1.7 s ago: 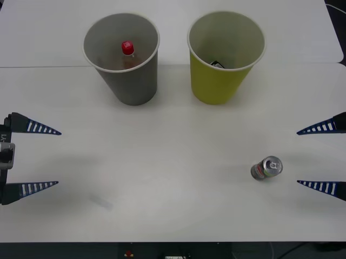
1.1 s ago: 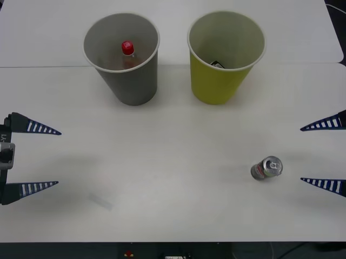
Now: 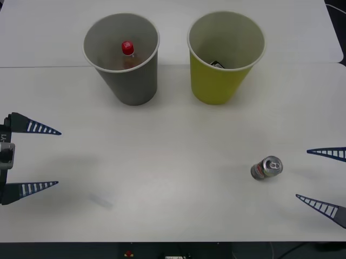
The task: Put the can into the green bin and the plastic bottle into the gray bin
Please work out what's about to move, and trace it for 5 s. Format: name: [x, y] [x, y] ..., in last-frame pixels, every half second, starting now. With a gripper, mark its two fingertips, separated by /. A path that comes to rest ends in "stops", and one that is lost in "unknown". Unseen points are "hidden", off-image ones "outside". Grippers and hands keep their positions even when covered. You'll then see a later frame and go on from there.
black soda can: [267, 168] [267, 168] [267, 168] [267, 168] [267, 168] [266, 168] [268, 168] [276, 164] [284, 157] [293, 150] [295, 123]
robot's right gripper: [300, 194]/[310, 153] [297, 195]/[306, 157] [283, 191]/[292, 157] [268, 187]/[279, 156] [254, 182]/[267, 153] [253, 175]/[261, 157] [257, 167]/[258, 165] [263, 166]/[264, 163] [277, 162]/[277, 159] [279, 149]/[280, 147] [280, 128]/[281, 127]

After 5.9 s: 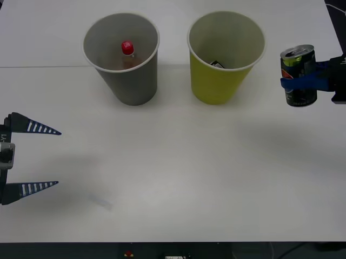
black soda can: [299, 76] [279, 42] [256, 25] [243, 27] [235, 43] [228, 59] hidden hidden hidden hidden hidden
robot's right gripper: [283, 75]/[285, 74] [267, 42]/[269, 40] [243, 23]/[245, 22] [235, 22]/[236, 21] [224, 27]/[239, 15] [230, 23]/[252, 6] [263, 38]/[279, 12] [300, 89]/[305, 47] [317, 140]/[315, 91] [322, 174]/[318, 124] [327, 192]/[319, 143]

